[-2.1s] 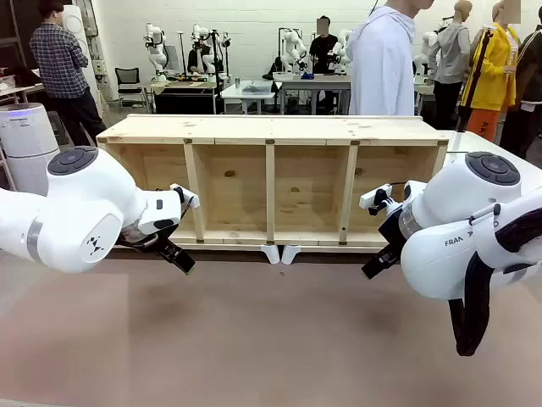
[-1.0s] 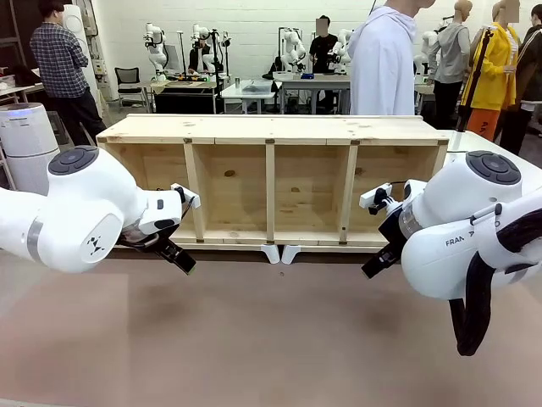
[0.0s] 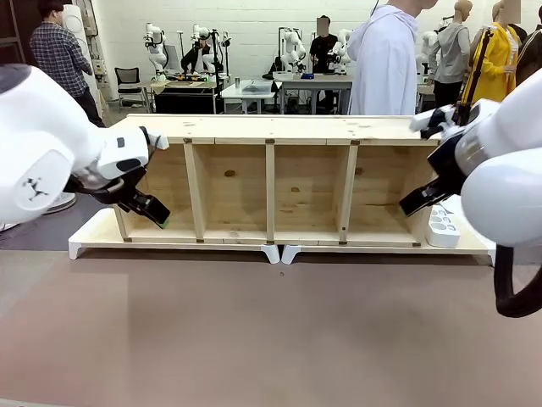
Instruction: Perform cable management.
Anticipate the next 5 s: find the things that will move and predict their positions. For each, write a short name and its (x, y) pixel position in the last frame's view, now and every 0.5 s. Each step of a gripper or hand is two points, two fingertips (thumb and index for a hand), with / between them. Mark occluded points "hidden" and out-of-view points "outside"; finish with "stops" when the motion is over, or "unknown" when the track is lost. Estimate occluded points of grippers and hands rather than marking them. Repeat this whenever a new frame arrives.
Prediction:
black power cable with plug: hidden (471, 176) (469, 174) (458, 168) (401, 133) (319, 70) (193, 75) hidden hidden hidden hidden
hand on the left: outside outside outside outside outside (322, 56)/(324, 64) (177, 48)/(174, 53) outside outside outside outside
robot's left gripper: (171, 228)/(140, 212) (142, 202)/(102, 186) (92, 177)/(40, 164) (82, 177)/(28, 164) stops
robot's right gripper: (437, 200)/(401, 216) (482, 166)/(437, 180) (512, 156)/(462, 170) stops

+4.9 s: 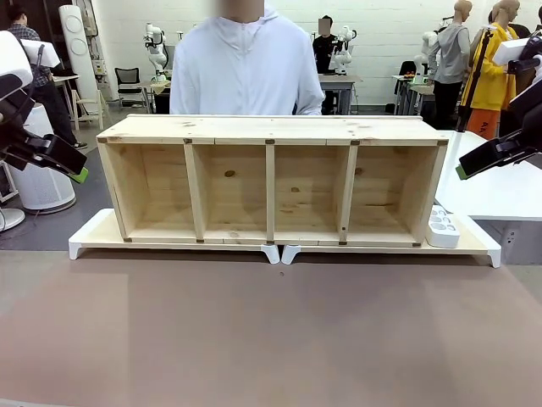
black power cable with plug: hidden hidden (199, 266) (196, 276) (187, 290) (186, 295) (188, 297) stops
robot's right gripper: (511, 158)/(461, 172) (511, 158)/(461, 172) (511, 158)/(461, 172) (511, 158)/(461, 172) (511, 158)/(461, 172) (511, 158)/(461, 172) (511, 158)/(461, 172) (480, 163)/(434, 179) (401, 171)/(363, 190) (333, 191)/(293, 206) (289, 216)/(249, 225)

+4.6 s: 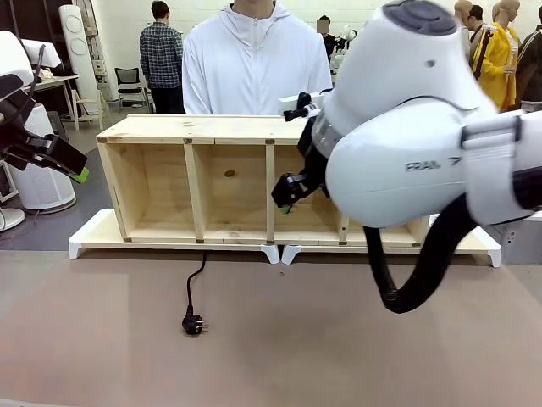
robot's right gripper: (324, 195)/(284, 209) (279, 222)/(240, 231) (247, 241)/(209, 248) (217, 272)/(177, 281) (216, 282)/(176, 292) (216, 282)/(176, 292) (222, 291)/(182, 301) (216, 304)/(175, 315) (212, 309)/(178, 319) (201, 313)/(186, 317) (192, 318)/(190, 319)

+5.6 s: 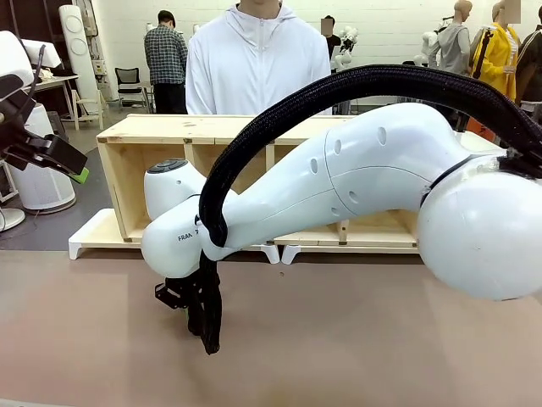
black power cable with plug: (193, 301) (193, 301) (195, 304) (206, 314) (224, 327) (242, 337) (252, 339) (281, 328) (327, 304) (356, 285) (386, 265)
hand on the right: outside outside outside (262, 4)/(268, 2) outside (220, 65)/(218, 75) outside outside outside outside outside
robot's right gripper: (194, 318)/(188, 319) (194, 318)/(188, 319) (194, 318)/(188, 319) (205, 331)/(198, 332) (241, 364)/(234, 364) (273, 385)/(265, 384) (275, 384)/(267, 384) (305, 385)/(297, 384) (360, 355)/(352, 352) (406, 329)/(398, 327) (472, 291)/(463, 290)

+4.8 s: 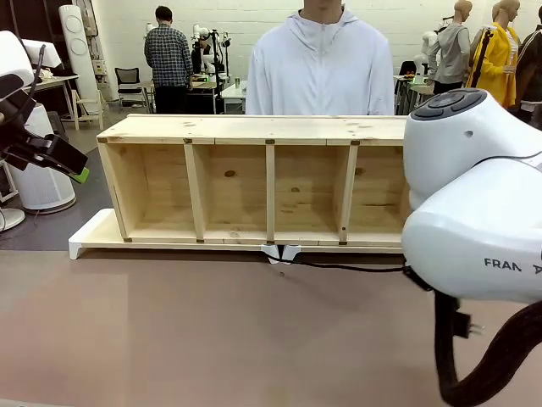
black power cable with plug: (380, 271) (395, 256) (394, 256) (414, 242) (421, 229) (414, 216) (411, 207) (409, 204) (408, 211) (406, 217) (405, 223)
robot's right gripper: (452, 306)/(444, 305) (490, 279)/(481, 278) (487, 278)/(478, 277) (530, 254)/(521, 253) outside/(534, 226) (532, 205)/(525, 205) (524, 181)/(517, 181) (513, 172)/(506, 172) (510, 171)/(503, 171) (501, 176)/(494, 176) (490, 178)/(484, 178)

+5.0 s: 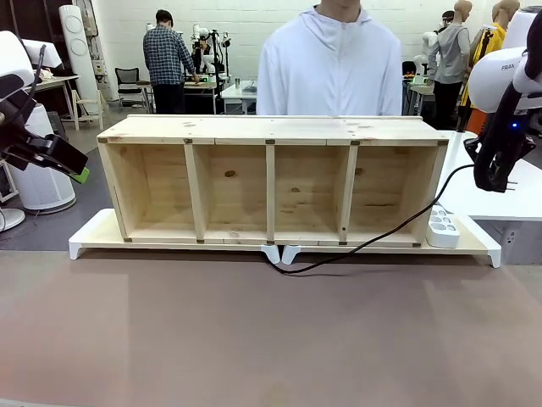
black power cable with plug: (405, 223) (402, 226) (402, 226) (402, 226) (402, 226) (403, 227) (404, 232) (405, 235) (407, 233) (416, 236) (426, 255)
hand on the right: outside outside outside (464, 160)/(458, 170) (465, 162)/(462, 170) (465, 164)/(463, 171) (466, 173)/(464, 179) (472, 180)/(471, 187) (484, 188)/(486, 196) (510, 196)/(506, 202) (539, 215)/(534, 222)
robot's right gripper: (490, 178)/(484, 178) (479, 176)/(473, 176) (479, 177)/(473, 176) (479, 177)/(473, 176) (479, 177)/(473, 176) (482, 177)/(470, 176) (494, 177)/(462, 174) (498, 174)/(460, 172) stops

